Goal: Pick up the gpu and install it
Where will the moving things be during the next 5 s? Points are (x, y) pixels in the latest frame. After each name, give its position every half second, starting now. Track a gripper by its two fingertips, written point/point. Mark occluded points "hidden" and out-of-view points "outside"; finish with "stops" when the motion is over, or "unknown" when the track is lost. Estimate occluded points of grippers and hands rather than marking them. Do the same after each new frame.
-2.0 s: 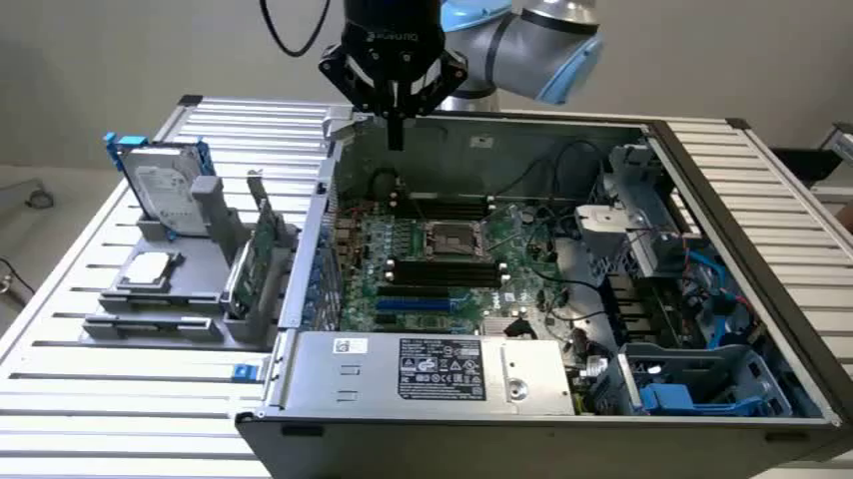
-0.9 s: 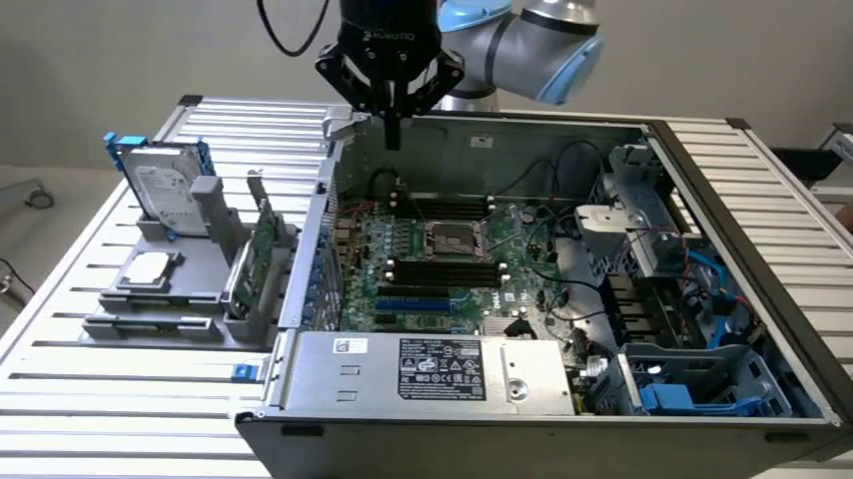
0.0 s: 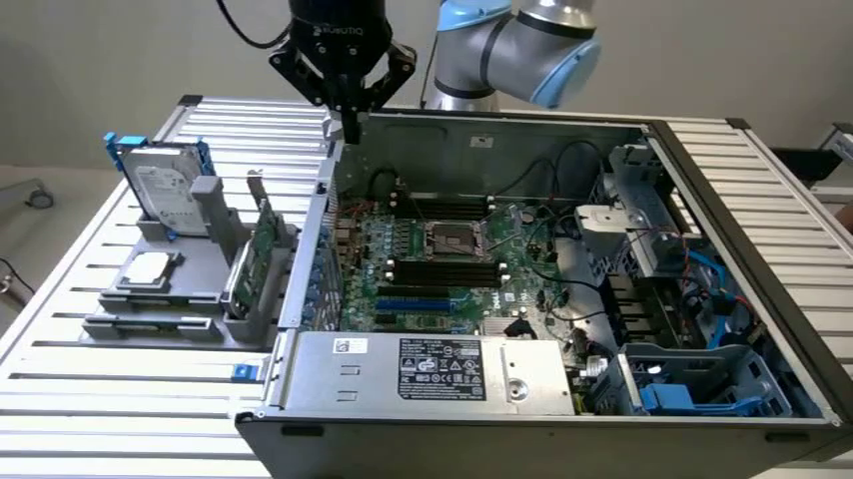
gripper: (353, 138)/(352, 138) (331, 140)/(330, 140) (309, 144)/(308, 144) (287, 149)/(286, 149) (267, 155)/(266, 155) (255, 168)/(254, 168) (241, 177)/(241, 177) (229, 183)/(228, 183) stops

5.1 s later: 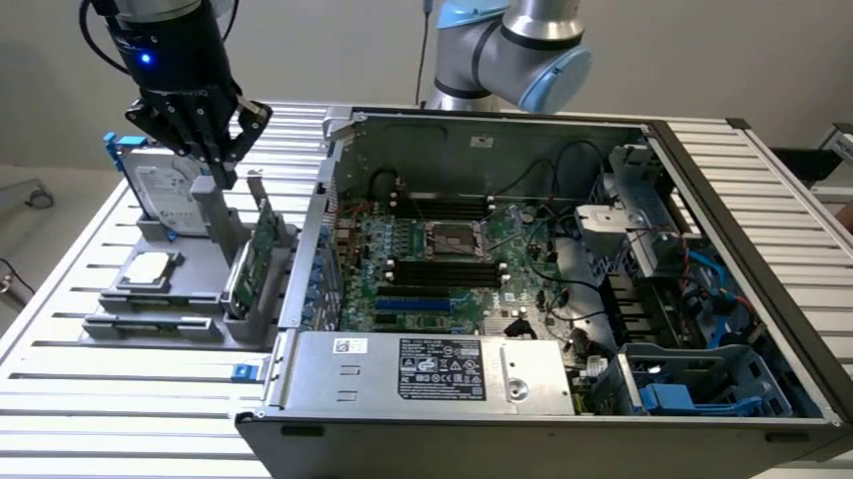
gripper: (228, 183)/(228, 183) (234, 184)/(221, 183) (244, 187)/(213, 185) (245, 194)/(215, 192) (247, 202)/(217, 200) (249, 209)/(219, 207) (250, 217)/(220, 215) (251, 225)/(221, 223) (252, 232)/(223, 231) (253, 239)/(224, 238) (254, 244)/(225, 243)

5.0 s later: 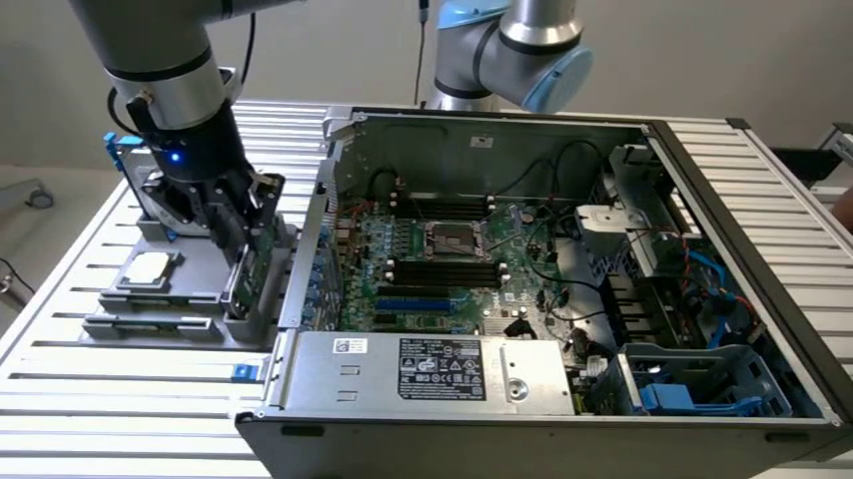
gripper: (254, 244)/(225, 243) (255, 249)/(226, 248) (256, 254)/(228, 253) (258, 257)/(231, 256) (260, 259)/(233, 259) (260, 260)/(233, 259) (254, 260)/(239, 259) (254, 260)/(239, 259) (254, 260)/(239, 259) (253, 259)/(239, 259) (251, 252)/(237, 252)

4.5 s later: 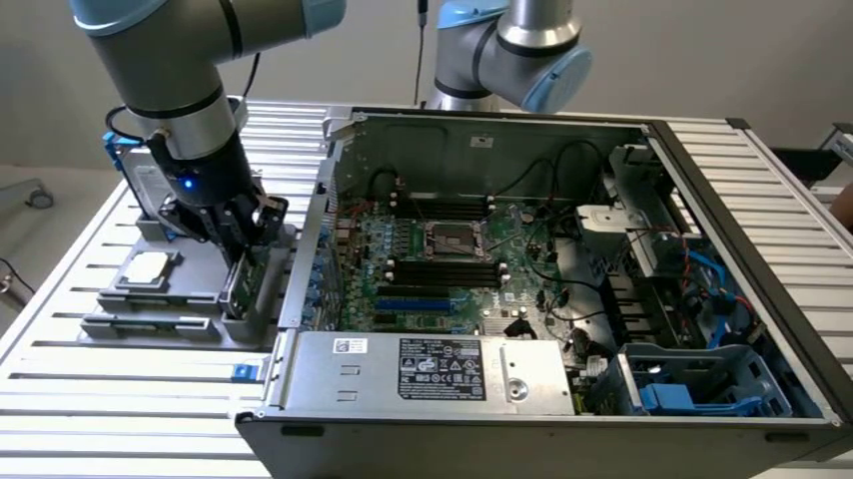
green graphics card: (248, 262) (245, 253) (243, 244) (241, 235) (238, 226) (236, 214) (234, 205) (234, 193) (239, 180) (246, 168) (255, 159)
gripper: (253, 259)/(239, 259) (251, 252)/(237, 252) (247, 240)/(233, 239) (243, 227)/(228, 226) (242, 214)/(226, 213) (243, 200)/(226, 199) (242, 186)/(224, 185) (243, 170)/(225, 169) (249, 155)/(229, 153) (255, 141)/(235, 139) (265, 131)/(244, 128)

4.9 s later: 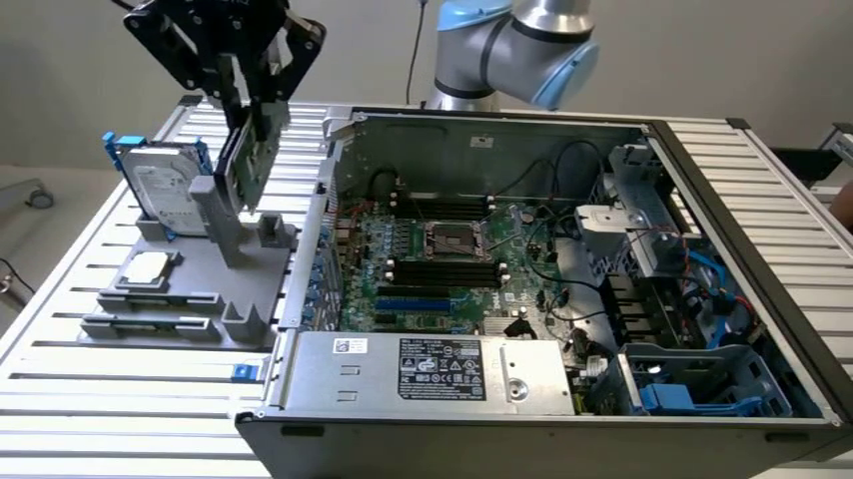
green graphics card: (251, 160) (271, 155) (292, 151) (317, 148) (344, 142) (371, 141) (397, 142) (422, 146) (429, 146) (436, 148) (452, 150)
gripper: (262, 132)/(242, 130) (281, 126)/(260, 123) (306, 123)/(285, 120) (332, 120)/(311, 117) (359, 117)/(339, 114) (385, 117)/(365, 115) (411, 120)/(390, 117) (433, 123)/(413, 120) (438, 124)/(418, 120) (445, 124)/(424, 121) (462, 125)/(442, 122)

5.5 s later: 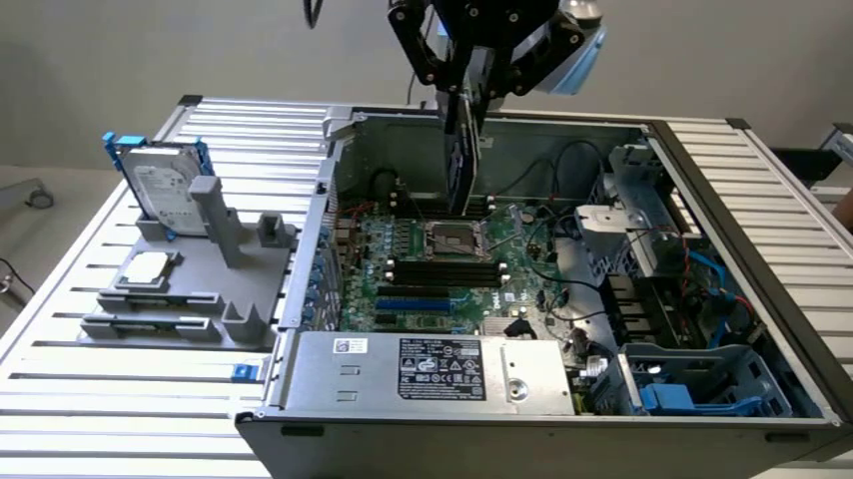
green graphics card: (462, 152) (470, 155) (478, 156) (482, 157) (482, 158) (482, 158) (482, 158) (482, 158) (485, 158) (490, 157) (494, 158)
gripper: (469, 127)/(449, 126) (475, 129)/(455, 129) (482, 130)/(462, 131) (486, 131)/(466, 132) (486, 133)/(466, 134) (486, 133)/(466, 134) (486, 133)/(466, 134) (486, 133)/(466, 134) (486, 133)/(467, 134) (493, 133)/(473, 135) (494, 134)/(475, 137)

